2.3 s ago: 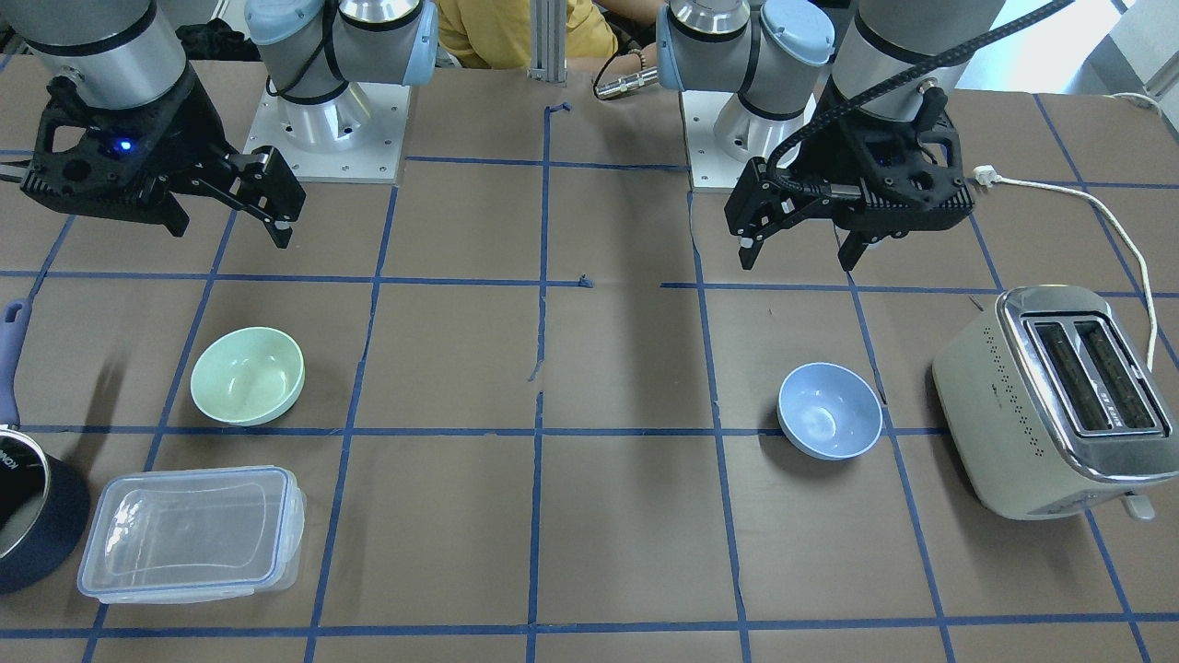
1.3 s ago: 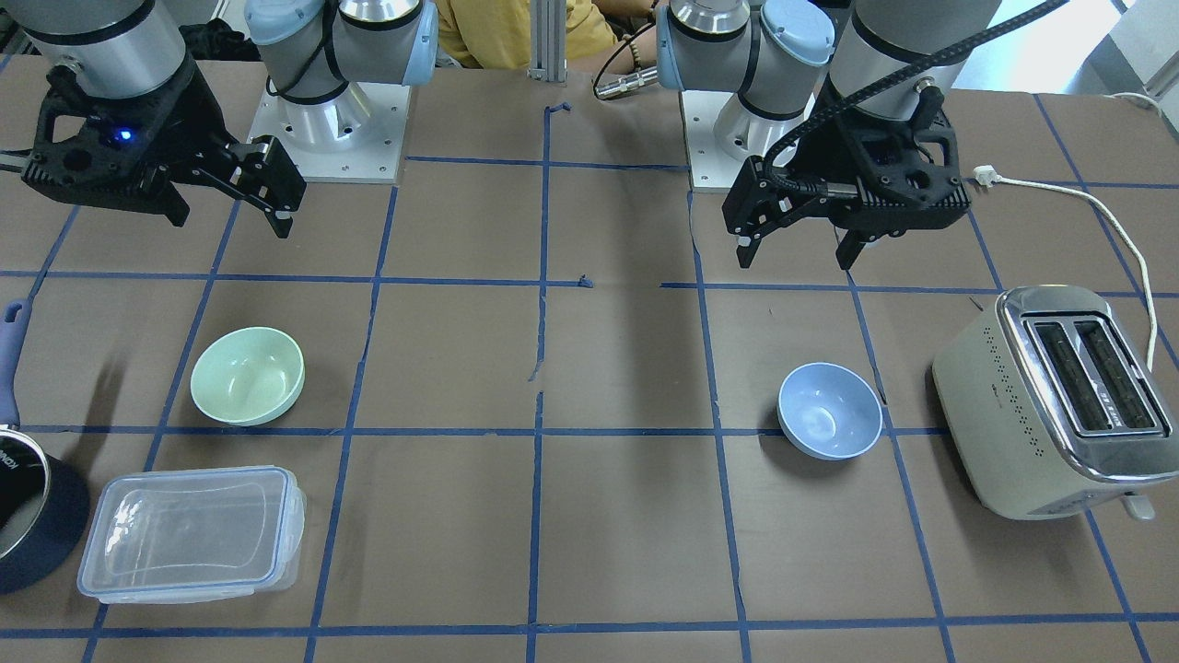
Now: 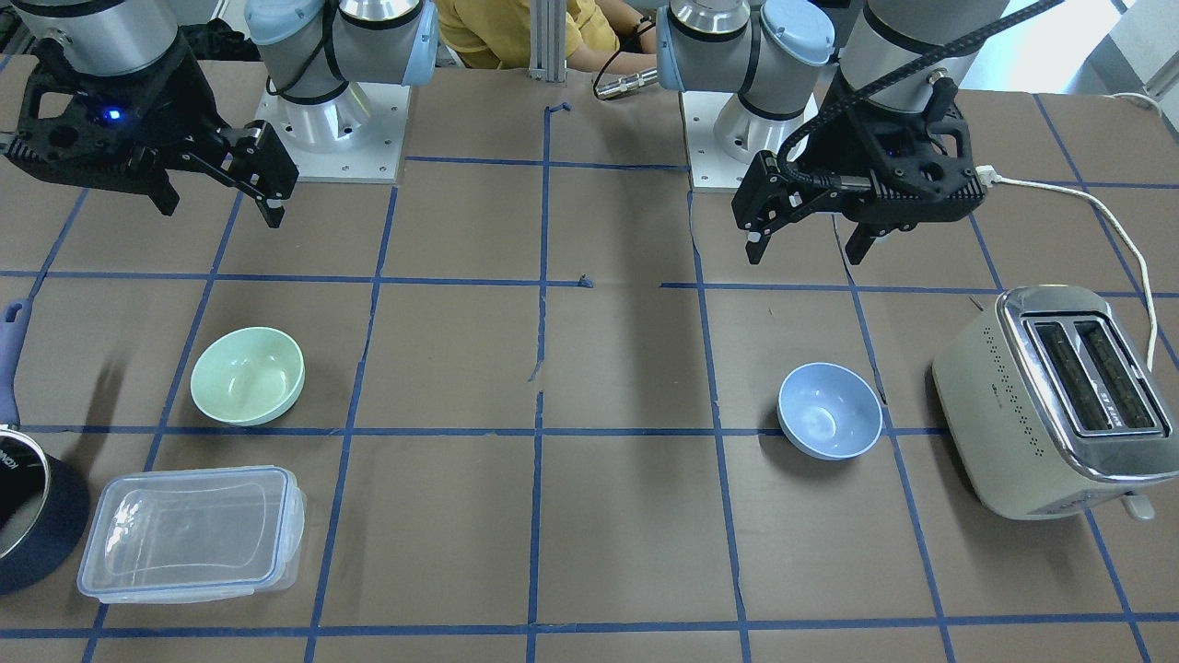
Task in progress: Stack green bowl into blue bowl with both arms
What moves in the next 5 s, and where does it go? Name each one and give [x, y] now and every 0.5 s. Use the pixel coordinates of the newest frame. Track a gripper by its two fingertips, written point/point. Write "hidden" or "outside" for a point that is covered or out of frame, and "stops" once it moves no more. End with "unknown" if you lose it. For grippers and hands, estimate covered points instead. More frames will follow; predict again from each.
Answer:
blue bowl: [829, 411] [829, 411] [829, 411] [829, 411] [829, 411] [829, 411] [829, 411] [826, 411] [786, 408] [723, 408] [616, 413]
robot's left gripper: [852, 251]/[760, 255] [853, 250]/[762, 254] [858, 246]/[765, 250] [862, 245]/[770, 250] [909, 281]/[821, 281] [943, 359]/[870, 360] [931, 398]/[863, 396] [896, 417]/[857, 412] [863, 415]/[860, 414] [757, 401]/[754, 401] [647, 394]/[644, 394]
robot's right gripper: [276, 221]/[179, 210] [277, 221]/[180, 209] [277, 219]/[180, 207] [278, 217]/[181, 207] [280, 213]/[183, 202] [279, 215]/[183, 205] [289, 301]/[199, 292] [313, 350]/[234, 342] [299, 373]/[226, 368] [311, 387]/[242, 383] [318, 392]/[250, 388]

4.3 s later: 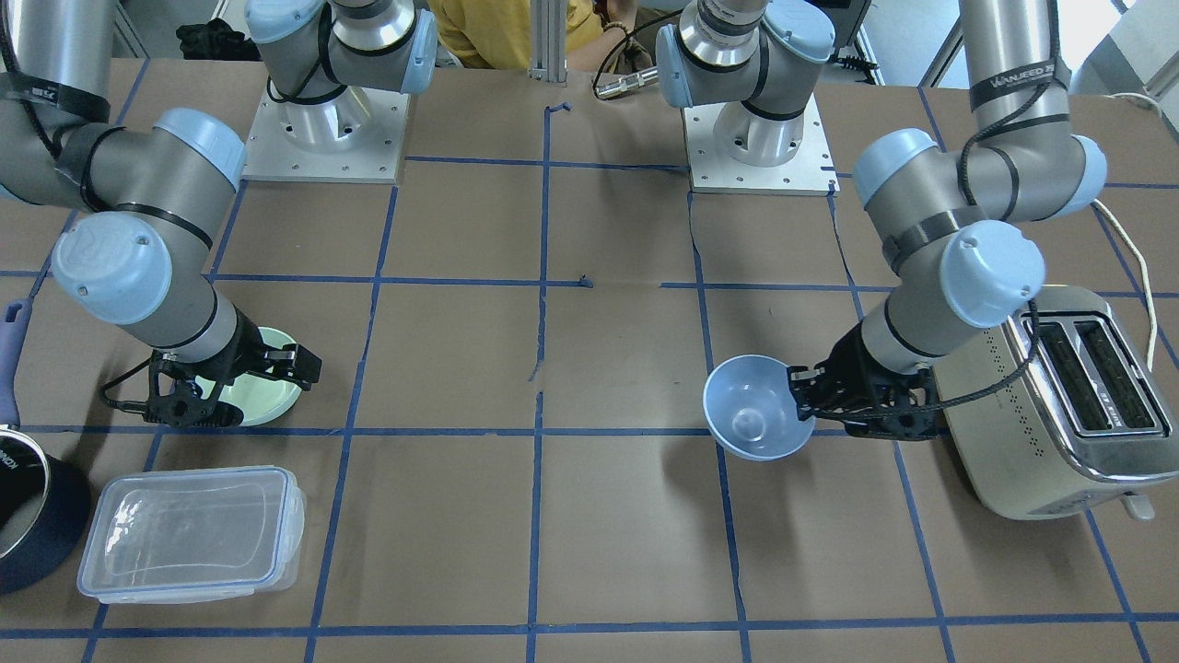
green bowl: [247, 376] [247, 376] [243, 379] [231, 389] [218, 399] [272, 398] [337, 401] [425, 423] [493, 433] [527, 433] [539, 441]
blue bowl: [759, 407] [653, 411] [571, 418] [558, 434] [544, 449] stops
robot's left gripper: [806, 409]/[803, 409] [675, 388]/[672, 388] [617, 413]/[614, 413] [595, 429]/[592, 430] [613, 435]/[587, 438] [734, 401]/[658, 405] [854, 311]/[767, 314] [864, 287]/[775, 290] stops
robot's right gripper: [307, 383]/[237, 378] [317, 391]/[248, 386] [310, 396]/[265, 393] [287, 398]/[282, 397] [278, 398]/[274, 398] [304, 400]/[300, 400] [403, 408]/[399, 407] [499, 443]/[496, 441] [557, 460]/[553, 458] [585, 452]/[582, 450] [597, 457]/[577, 446]

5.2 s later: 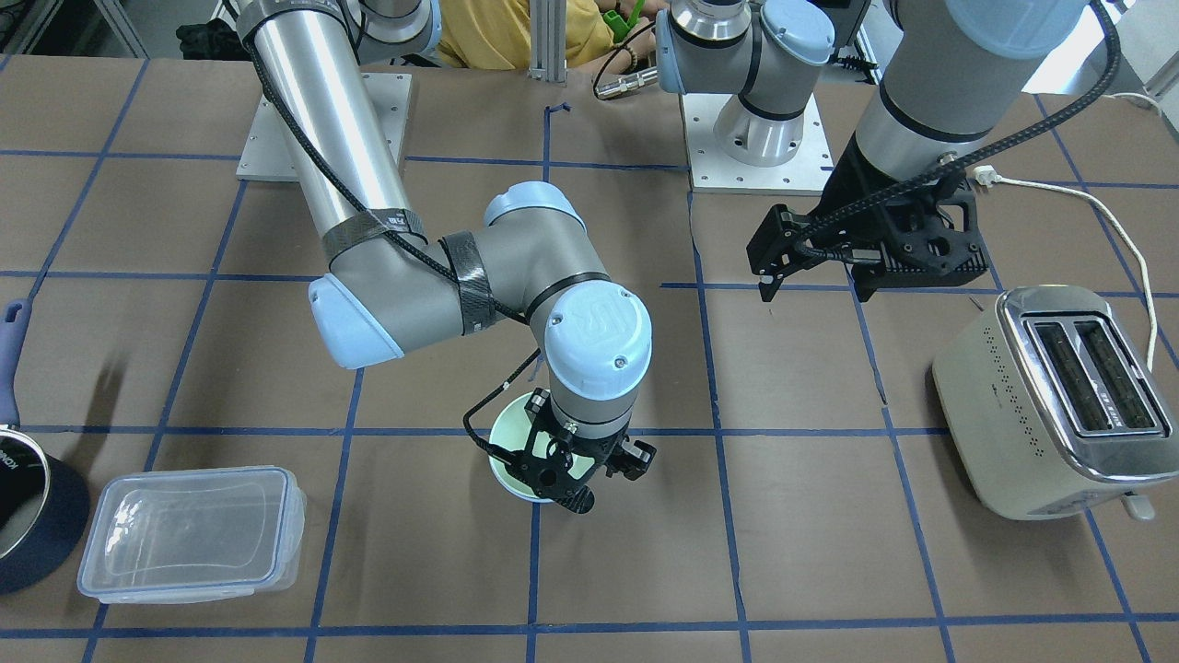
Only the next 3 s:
robot's right gripper: [607, 464]/[566, 442] [569, 463]/[496, 427] [445, 395]/[355, 374] [344, 277]/[252, 265] [333, 229]/[243, 216] [327, 223]/[237, 209] [328, 215]/[238, 202]

